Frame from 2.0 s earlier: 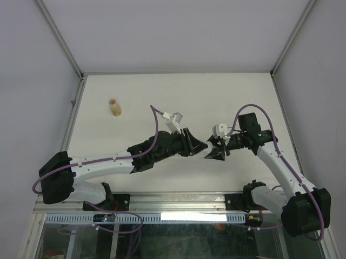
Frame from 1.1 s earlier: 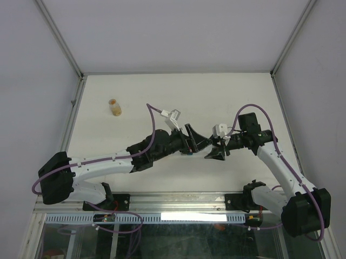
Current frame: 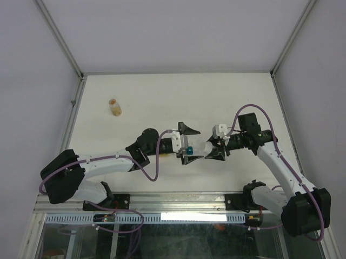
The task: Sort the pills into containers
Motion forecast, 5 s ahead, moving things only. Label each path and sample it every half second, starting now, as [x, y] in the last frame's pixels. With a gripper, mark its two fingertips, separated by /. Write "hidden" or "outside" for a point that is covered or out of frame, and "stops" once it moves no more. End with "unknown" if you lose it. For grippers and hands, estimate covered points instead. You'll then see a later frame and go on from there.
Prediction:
white pill bottle: [212, 147] [212, 147] [212, 147] [213, 146] [215, 137] [220, 122] [227, 103] [220, 126] [215, 146] [212, 150] [209, 148]
robot's left gripper: [200, 133]/[204, 156] [203, 135]/[206, 151] [204, 141]/[205, 150] [199, 137]/[202, 142] [168, 124]/[174, 125] [140, 138]/[146, 136] [135, 141]/[148, 136] [147, 132]/[159, 132] [159, 136]/[167, 143] [156, 135]/[165, 143] [154, 136]/[164, 143]
robot's right gripper: [204, 157]/[203, 146] [204, 157]/[203, 146] [204, 156]/[203, 146] [204, 156]/[203, 145] [206, 153]/[206, 143] [218, 92]/[225, 85] [214, 105]/[218, 94] [212, 134]/[213, 124] [211, 156]/[211, 146] stops

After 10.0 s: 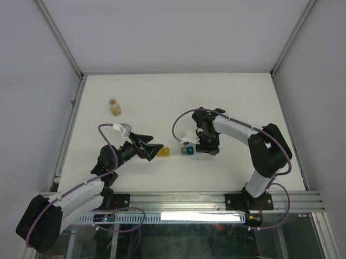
white pill bottle: hidden hidden hidden [206, 139] [208, 132] [210, 127] [210, 126] [211, 126] [211, 125] [212, 126] [213, 133]
robot's left gripper: [152, 137]/[162, 144] [152, 137]/[162, 144] [152, 137]/[162, 145] [151, 138]/[161, 144] [144, 135]/[159, 134] [133, 137]/[149, 135] [134, 140]/[146, 140] [136, 139]/[145, 140] [137, 139]/[145, 139] [144, 136]/[151, 136] [173, 131]/[175, 133]
robot's right gripper: [214, 154]/[213, 145] [214, 154]/[213, 145] [213, 153]/[212, 144] [201, 148]/[202, 139] [197, 129]/[197, 118] [200, 135]/[200, 126] [201, 134]/[201, 125] [201, 133]/[202, 124] [201, 133]/[202, 124] [202, 134]/[202, 124] [204, 141]/[205, 130]

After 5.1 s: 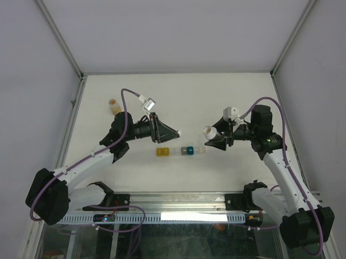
white pill bottle: [213, 134] [207, 141] [206, 143] [205, 144] [205, 144] [206, 144] stops
white bottle cap: [178, 133] [189, 135] [194, 137] [197, 139] [198, 140] [200, 141] [200, 142] [199, 144] [200, 143] stops
robot's left gripper: [177, 133]/[179, 135] [189, 135]/[190, 137] [193, 134]/[195, 137] [195, 137]/[197, 140] [196, 138]/[199, 141] [197, 139]/[201, 142] [201, 141]/[203, 147] [203, 137]/[201, 156] [190, 130]/[194, 153] [183, 134]/[192, 142] [191, 136]/[202, 143]
robot's right gripper: [205, 142]/[205, 131] [200, 150]/[200, 139] [198, 152]/[197, 141] [197, 152]/[197, 141] [198, 152]/[198, 142] [198, 153]/[199, 143] [200, 156]/[201, 147] [199, 155]/[198, 145] stops

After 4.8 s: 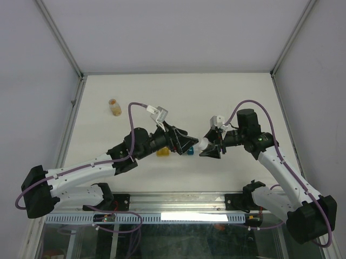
robot's left gripper: [187, 133]/[198, 140] [196, 137]/[204, 142] [198, 139]/[205, 144] [200, 141]/[204, 147] [204, 139]/[202, 153] [191, 134]/[194, 156] [187, 135]/[195, 146] [194, 135]/[204, 143] [198, 138]/[205, 143] [201, 141]/[204, 147] [201, 135]/[199, 158]

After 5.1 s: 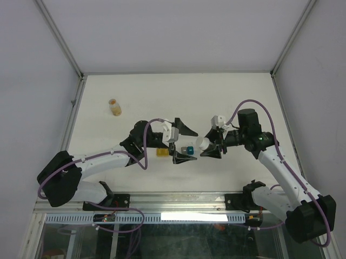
robot's left gripper: [198, 135]/[197, 158] [183, 130]/[191, 141] [194, 134]/[204, 142] [199, 138]/[204, 143] [202, 140]/[204, 147] [203, 137]/[199, 159] [184, 135]/[189, 151] [195, 136]/[206, 146] [199, 139]/[207, 145] [201, 139]/[205, 146] [205, 137]/[203, 157]

